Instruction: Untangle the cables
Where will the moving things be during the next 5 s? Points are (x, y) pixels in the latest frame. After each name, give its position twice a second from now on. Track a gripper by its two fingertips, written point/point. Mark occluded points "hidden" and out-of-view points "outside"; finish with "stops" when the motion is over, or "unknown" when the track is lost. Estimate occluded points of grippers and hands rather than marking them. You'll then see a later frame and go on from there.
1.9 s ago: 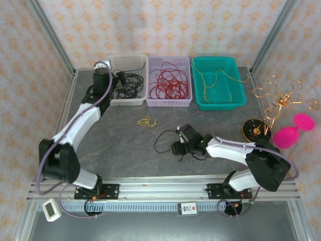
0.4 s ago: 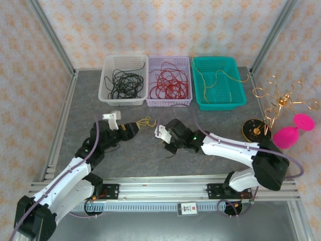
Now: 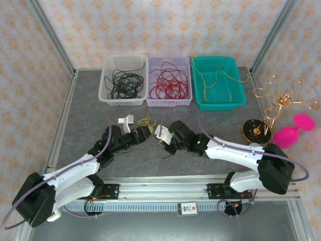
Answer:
short black cable: (165, 146) (163, 145) (157, 124) (140, 96) (131, 88) (128, 87) stops
short yellow cable: (146, 122) (146, 122) (146, 122) (146, 122) (146, 122) (146, 122) (143, 121) (143, 124) (147, 131) stops
robot's left gripper: (148, 131)/(153, 129) (159, 135)/(161, 134) (158, 120)/(158, 120) (137, 81)/(137, 81) (122, 63)/(122, 63) (117, 77)/(127, 74) (107, 81)/(119, 78) (116, 110)/(127, 109) (123, 124)/(133, 122) (133, 128)/(140, 126) (139, 133)/(143, 132)
robot's right gripper: (162, 140)/(162, 140) (160, 141)/(160, 141) (162, 146)/(165, 138) (162, 142)/(168, 134) (164, 136)/(173, 130) (161, 129)/(170, 129) (148, 118)/(155, 119) (154, 121)/(154, 121) (159, 121)/(159, 121) stops

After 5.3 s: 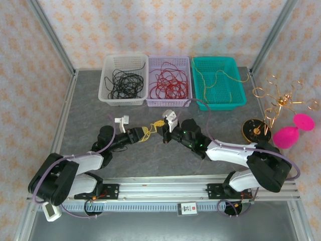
short yellow cable: (148, 133) (149, 126) (150, 119) (138, 111) (130, 110) (134, 110) (132, 111) (132, 109) (138, 108) (144, 107) (146, 109)
robot's left gripper: (144, 130)/(147, 129) (141, 122)/(141, 122) (128, 111)/(128, 111) (114, 97)/(114, 97) (122, 98)/(122, 98) (123, 98)/(124, 98) (124, 98)/(124, 98) (123, 98)/(124, 98) (118, 91)/(118, 91) (112, 86)/(112, 86) (118, 87)/(119, 87)
robot's right gripper: (155, 124)/(155, 124) (161, 119)/(161, 119) (175, 120)/(175, 120) (191, 125)/(191, 125) (166, 126)/(171, 123) (143, 130)/(148, 125) (139, 125)/(144, 122) (144, 120)/(144, 120) (160, 125)/(160, 125) (179, 123)/(179, 123) (183, 124)/(187, 123)

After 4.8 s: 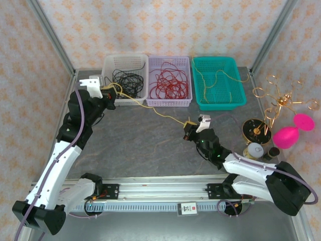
short yellow cable: (147, 106) (144, 112) (149, 121) (147, 122) (148, 125) (148, 129) (148, 129) (148, 123) (150, 114) (152, 108) (161, 99)
robot's left gripper: (112, 87)/(113, 87) (124, 90)/(125, 90) (133, 97)/(133, 97) (134, 99)/(134, 99) (134, 99)/(134, 99) (139, 105)/(139, 105) (141, 107)/(141, 107) (139, 101)/(139, 101) (139, 91)/(139, 91) (140, 87)/(140, 87) (135, 85)/(146, 88)
robot's right gripper: (187, 122)/(187, 122) (175, 122)/(185, 117) (151, 99)/(157, 97) (137, 108)/(141, 109) (139, 101)/(139, 101) (154, 99)/(154, 99) (181, 75)/(183, 71) (176, 90)/(187, 83) (155, 123)/(160, 116) (149, 116)/(150, 114) (158, 98)/(158, 98)

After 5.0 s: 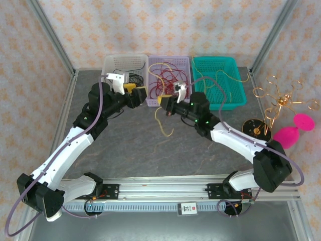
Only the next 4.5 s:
short yellow cable: (161, 99) (209, 59) (214, 67) (209, 81) stops
robot's left gripper: (135, 85)/(146, 88) (131, 89)/(142, 92) (132, 96)/(142, 99) (132, 100)/(142, 102) (132, 101)/(142, 104) (126, 106)/(137, 107) (98, 114)/(113, 110) (91, 116)/(108, 114) (91, 112)/(108, 109) (94, 111)/(111, 110)
robot's right gripper: (159, 98)/(159, 98) (205, 56)/(205, 56) (213, 62)/(213, 62) (207, 80)/(207, 80) (203, 83)/(209, 83) (207, 89)/(215, 89) (218, 117)/(230, 120) (218, 111)/(232, 114) stops

